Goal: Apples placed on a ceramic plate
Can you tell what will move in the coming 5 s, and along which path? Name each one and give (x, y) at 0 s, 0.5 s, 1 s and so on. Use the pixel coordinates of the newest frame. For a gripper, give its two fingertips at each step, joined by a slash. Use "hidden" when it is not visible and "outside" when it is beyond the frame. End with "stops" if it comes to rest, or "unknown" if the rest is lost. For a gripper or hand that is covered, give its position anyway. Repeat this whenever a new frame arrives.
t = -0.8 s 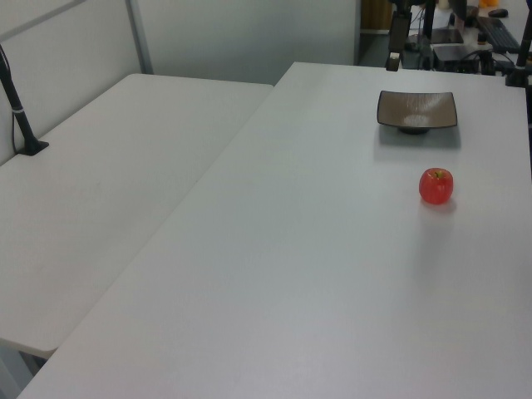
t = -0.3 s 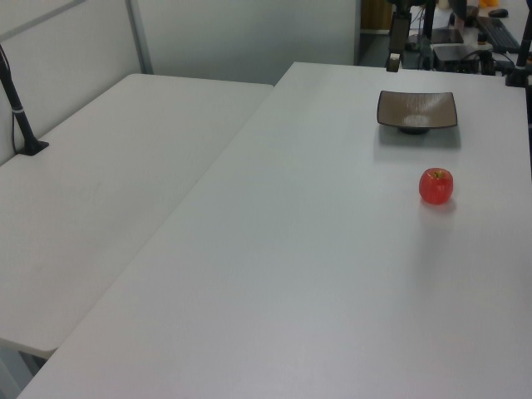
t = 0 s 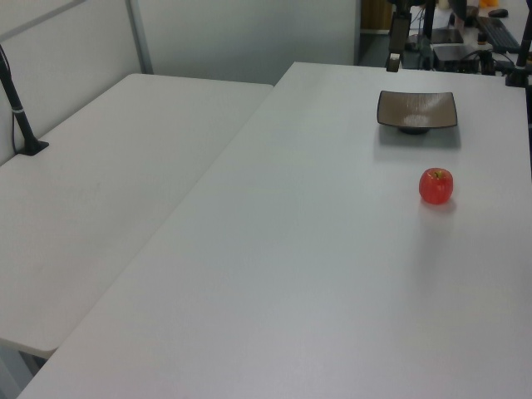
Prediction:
red apple: (436, 186) (436, 186) (436, 186) (436, 186) (436, 186) (436, 186) (436, 186) (436, 186) (436, 186) (432, 174) (427, 127)
gripper: (387, 64)/(386, 78) (387, 65)/(386, 79) (388, 70)/(388, 85) (400, 85)/(410, 98) (429, 102)/(454, 109) (431, 137)/(458, 147) (426, 161)/(453, 176) (421, 178)/(448, 195) (422, 187)/(444, 201) (421, 182)/(441, 197) (413, 130)/(428, 146)

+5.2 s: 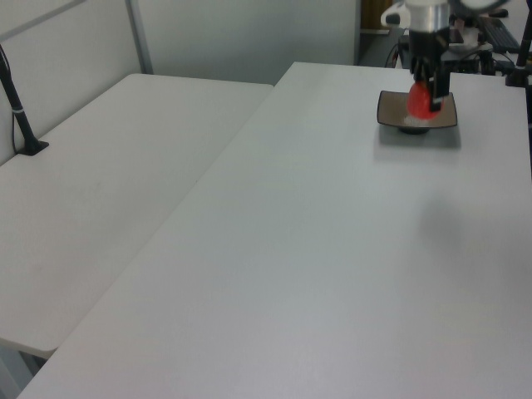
red apple: (425, 101) (429, 69) (427, 59) (417, 79) (412, 101) (410, 111) stops
gripper: (413, 103)/(428, 117) (419, 66)/(429, 77) (417, 62)/(424, 72) (403, 80)/(410, 92) (399, 104)/(406, 117) (397, 111)/(404, 124) (395, 92)/(401, 108) (398, 44)/(392, 58) (397, 24)/(385, 31) (388, 38)/(375, 47) (391, 57)/(384, 71)

